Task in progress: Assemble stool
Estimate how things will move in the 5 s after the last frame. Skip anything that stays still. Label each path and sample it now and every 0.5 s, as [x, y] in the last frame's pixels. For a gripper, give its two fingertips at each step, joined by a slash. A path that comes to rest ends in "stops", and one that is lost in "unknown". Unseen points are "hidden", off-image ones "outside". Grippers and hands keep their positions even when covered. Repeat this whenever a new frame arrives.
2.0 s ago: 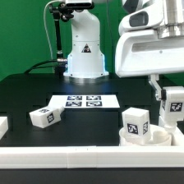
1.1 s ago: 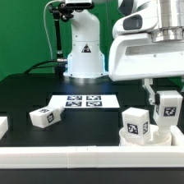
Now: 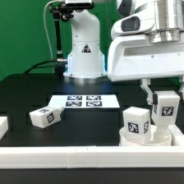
white stool leg: [165, 112] [166, 112] [166, 111] [164, 113] [163, 117] stops
gripper: [158, 104]/[177, 102] [159, 104]/[178, 102] [159, 103]/[178, 102] [156, 104]/[175, 103] [156, 109]/[175, 107] [156, 109]/[174, 108] [149, 110]/[181, 108] [149, 102]/outside [146, 102]/[182, 99] [147, 103]/[182, 100] [148, 101]/[182, 99]

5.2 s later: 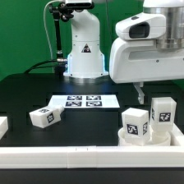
white stool leg: [136, 127] [136, 127] [136, 127] [136, 126] [136, 126] [136, 125] [134, 123] [132, 121] [131, 121] [129, 122] [128, 122]
gripper: [148, 103]/[182, 100] [154, 105]/[174, 103] [155, 104]/[173, 103] [154, 103]/[173, 104] [156, 103]/[173, 106] [159, 102]/[172, 107] [163, 101]/[172, 107] [168, 102]/[171, 108] [169, 104]/[169, 110] [168, 104]/[166, 110] [168, 93]/[171, 104]

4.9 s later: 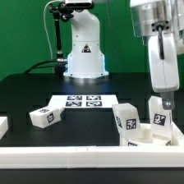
white stool leg: [161, 119] [161, 119] [161, 119] [161, 119] [161, 119] [161, 119] [161, 119] [161, 119] [160, 119] [159, 120] [157, 120]
white stool leg: [128, 122] [128, 122] [128, 122] [128, 122] [128, 122] [128, 122] [128, 122] [128, 122] [127, 122] [125, 120] [126, 118]
gripper: [168, 95]/[169, 106] [162, 95]/[177, 104] [160, 94]/outside [156, 96]/outside [152, 100]/outside [151, 102]/[179, 96] [152, 105]/[171, 97] [154, 109]/[163, 100] [156, 112]/[162, 105] [155, 111]/[161, 106] [150, 110]/[162, 107]

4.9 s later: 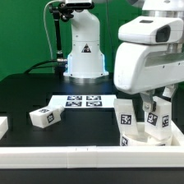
white stool leg: [158, 120] [152, 120] [149, 119] [146, 119] [145, 120] [145, 120] [146, 120] [148, 120] [150, 120] stops
white stool leg: [126, 118] [127, 115] [127, 114] [128, 113] [129, 113] [130, 114] [130, 113] [128, 113] stops
gripper: [151, 110]/[163, 107] [143, 109]/[161, 108] [140, 108]/[159, 109] [140, 107]/[159, 110] [139, 108]/[154, 112] [144, 108]/[153, 113] [148, 107]/[151, 114] [152, 107]/[151, 114] [155, 105]/[152, 116] [157, 95]/[164, 108] [150, 98]/[172, 107]

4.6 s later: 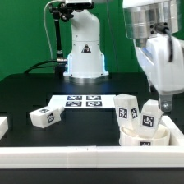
white stool leg: [150, 120] [150, 120] [150, 120] [151, 120] [151, 120] [151, 120] [151, 120] [148, 121] [145, 122] [142, 124] [140, 124]
white stool leg: [127, 113] [127, 113] [127, 113] [127, 113] [127, 113] [127, 113] [127, 113] [128, 113] [129, 113] [131, 113] [132, 113]
gripper: [156, 96]/[165, 108] [149, 98]/[174, 107] [144, 100]/[177, 105] [145, 103]/[182, 102] [143, 107]/[177, 102] [142, 111]/[167, 103] [137, 114]/[154, 104] [138, 114]/[148, 108] [136, 113]/[149, 109] [131, 113]/[149, 111] [130, 113]/[150, 113]

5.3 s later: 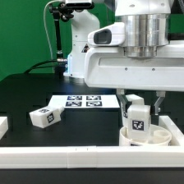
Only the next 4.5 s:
white stool leg: [139, 124] [139, 123] [142, 123] [146, 123] [151, 123] [157, 123] [159, 123] stops
white stool leg: [132, 113] [132, 113] [128, 114] [127, 117] [128, 120] [129, 123] [130, 124] stops
gripper: [131, 112]/[150, 114] [134, 111]/[151, 114] [139, 111]/[152, 115] [145, 110]/[152, 116] [153, 110]/[154, 116] [163, 110]/[159, 116] [166, 110]/[162, 116] [169, 91]/[170, 100] [162, 93]/[177, 99] [153, 95]/outside

